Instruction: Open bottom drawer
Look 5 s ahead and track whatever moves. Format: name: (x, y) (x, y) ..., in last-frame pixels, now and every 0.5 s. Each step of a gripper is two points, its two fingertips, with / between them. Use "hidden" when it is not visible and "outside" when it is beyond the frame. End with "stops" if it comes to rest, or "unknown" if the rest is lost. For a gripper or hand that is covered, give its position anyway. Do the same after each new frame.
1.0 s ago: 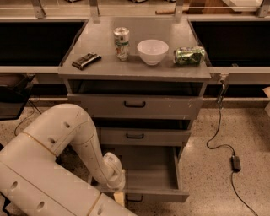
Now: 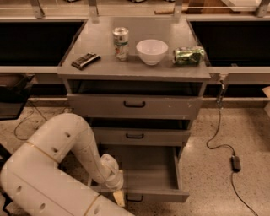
gray drawer with black handle: (138, 173) (138, 173) (138, 173) (138, 173) (138, 175) (138, 176) (138, 177) stops
robot gripper: (121, 206)/(121, 173) (121, 206)/(119, 178) (121, 205)/(118, 181) (124, 203)/(122, 185) (125, 202)/(125, 186) (126, 203)/(126, 189) (127, 204)/(127, 190) (128, 204)/(128, 191) (130, 204)/(131, 192) (132, 204)/(134, 191) (136, 204)/(140, 189)

